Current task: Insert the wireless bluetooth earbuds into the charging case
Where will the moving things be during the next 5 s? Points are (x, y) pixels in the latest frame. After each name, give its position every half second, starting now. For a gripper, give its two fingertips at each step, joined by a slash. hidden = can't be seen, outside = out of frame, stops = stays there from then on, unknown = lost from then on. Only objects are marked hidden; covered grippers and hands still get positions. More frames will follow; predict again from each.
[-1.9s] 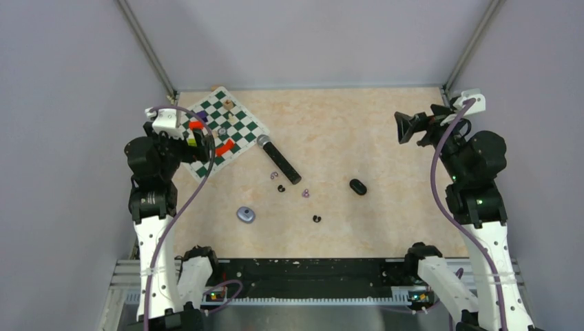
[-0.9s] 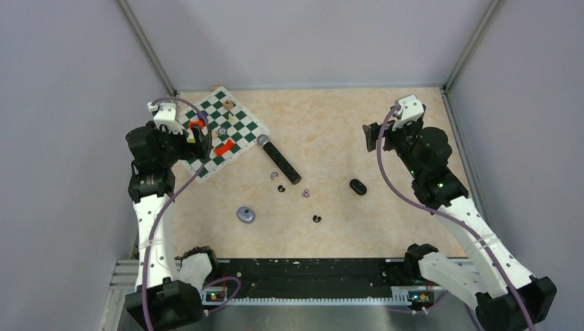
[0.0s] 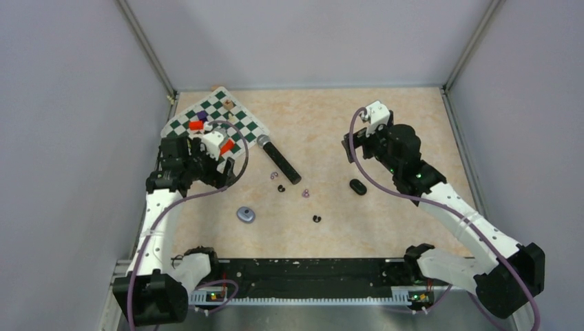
robot's left gripper: (214, 163)/(235, 177) (231, 180)/(245, 200) (237, 187)/(243, 212) (246, 199)/(244, 223) (249, 202)/(247, 225) (249, 205)/(247, 225) (249, 205)/(248, 222) (253, 190)/(257, 209) (256, 185)/(263, 206) (243, 186)/(243, 210) (243, 193)/(241, 216)

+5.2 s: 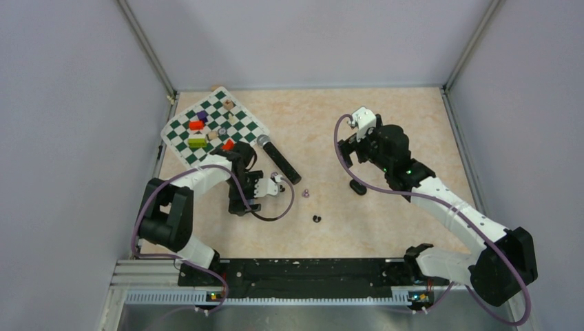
lavender charging case: (245, 205) (249, 198) (258, 184) (276, 173) (282, 170) (285, 170) (285, 170) (285, 169) (291, 167) (302, 169) (299, 168)
robot's left gripper: (244, 193)/(242, 215) (244, 198)/(244, 213) (255, 177)/(258, 194) (277, 159)/(280, 179) (281, 159)/(285, 178) (284, 161)/(288, 180) (284, 163)/(288, 182) (283, 160)/(288, 188) (273, 141)/(278, 171) (289, 155)/(287, 179) (301, 169)/(296, 191)
robot's right gripper: (338, 148)/(362, 131) (338, 149)/(361, 132) (334, 137)/(357, 122) (309, 147)/(319, 140) (293, 163)/(301, 156) (286, 171)/(293, 164) (285, 174)/(289, 171) (287, 174)/(289, 172) (291, 163)/(293, 159) (304, 173)/(305, 168) (304, 173)/(305, 168)

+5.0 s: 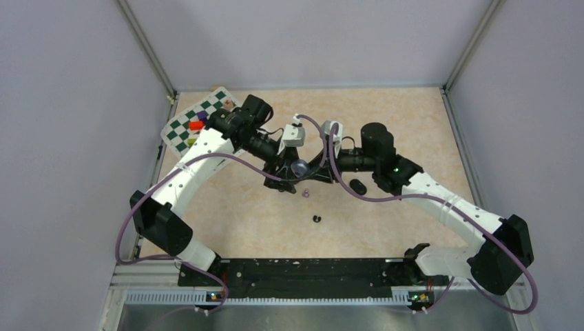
robot's left gripper: (301, 169)/(296, 191) (303, 171)/(300, 187) (304, 170)/(302, 184) (304, 171)/(303, 178) (303, 173)/(303, 180) (303, 173)/(303, 180) (303, 172)/(303, 179) (303, 170)/(302, 177) (303, 168)/(303, 174) (310, 169)/(310, 173) (310, 167)/(310, 171)
robot's right gripper: (304, 173)/(305, 168) (305, 174)/(306, 169) (307, 173)/(308, 168) (307, 174)/(308, 169) (314, 172)/(317, 155) (312, 173)/(315, 154) (308, 171)/(313, 152) (321, 154)/(333, 132) (315, 165)/(323, 143) (310, 168)/(318, 150) (320, 156)/(330, 139)

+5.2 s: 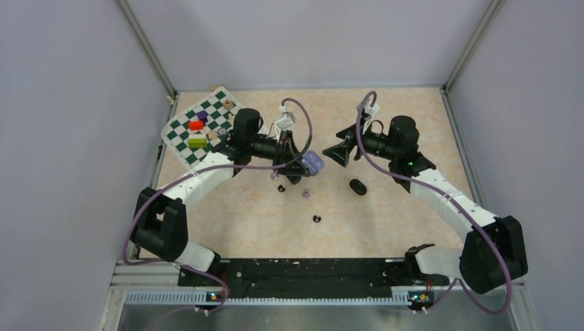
lavender charging case: (311, 164) (296, 155) (278, 149) stops
purple earbud: (306, 193) (306, 193) (306, 193) (306, 193) (306, 194) (306, 195) (302, 200) (298, 205) stops
robot's left gripper: (310, 168)/(310, 173) (290, 147)/(290, 152) (274, 160)/(276, 165) stops
robot's right gripper: (323, 150)/(336, 134) (324, 151)/(336, 133) (318, 161)/(326, 155) (306, 180)/(313, 174) (300, 190)/(307, 184) (301, 197)/(307, 192) (300, 205)/(305, 199) (297, 212)/(300, 205) (295, 204)/(299, 197) (294, 207)/(299, 200) (295, 213)/(298, 206)

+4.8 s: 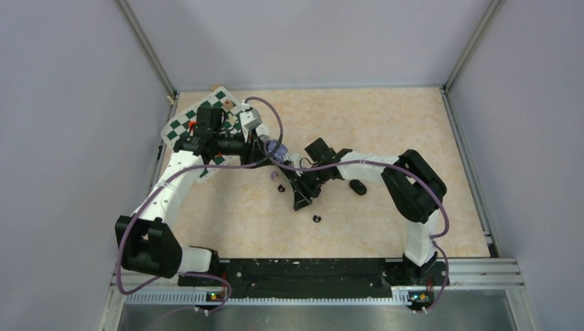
lavender charging case: (276, 152) (276, 153) (274, 156) (262, 161) (251, 167) (253, 169) (259, 174) stops
robot's left gripper: (274, 155)/(276, 161) (274, 156)/(276, 162) (273, 160)/(274, 166) (268, 169)/(268, 177) (250, 173)/(250, 179) (250, 173)/(251, 178) (259, 181)/(258, 185) stops
robot's right gripper: (294, 209)/(299, 202) (295, 215)/(298, 209) (293, 216)/(296, 210) (294, 194)/(299, 187) (289, 190)/(291, 184) (286, 197)/(289, 191) (279, 175)/(284, 164) (270, 161)/(276, 152) (266, 168)/(273, 159) (266, 169)/(274, 160) (271, 171)/(276, 160)

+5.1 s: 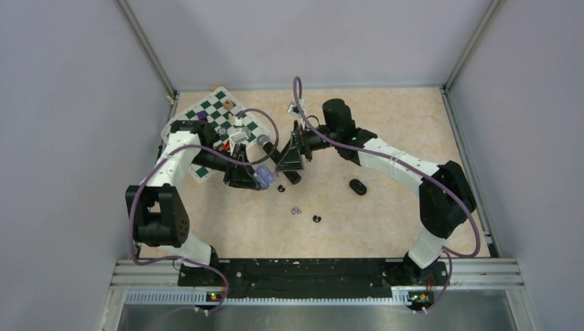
lavender charging case: (263, 176) (262, 176) (262, 176) (262, 176) (262, 176) (262, 176) (262, 176) (262, 176) (262, 176) (266, 167) (296, 160)
purple earbud: (296, 210) (296, 210) (296, 210) (296, 210) (296, 211) (296, 211) (296, 212) (295, 214) (295, 201) (305, 143) (309, 140)
robot's left gripper: (261, 183)/(260, 187) (260, 182)/(259, 186) (259, 182)/(259, 186) (259, 182)/(259, 186) (259, 182)/(259, 187) (259, 182)/(258, 187) (259, 182)/(258, 187) (259, 182)/(258, 187) (259, 182)/(258, 187) (262, 173)/(262, 177) (294, 163)/(294, 167)
robot's right gripper: (275, 169)/(278, 158) (293, 192)/(296, 188) (298, 201)/(300, 199) (294, 205)/(297, 202) (294, 206)/(297, 204) (294, 208)/(296, 205) (294, 210)/(296, 208) (295, 212)/(296, 211) (296, 204)/(296, 204) (308, 142)/(308, 142) (312, 134)/(312, 133)

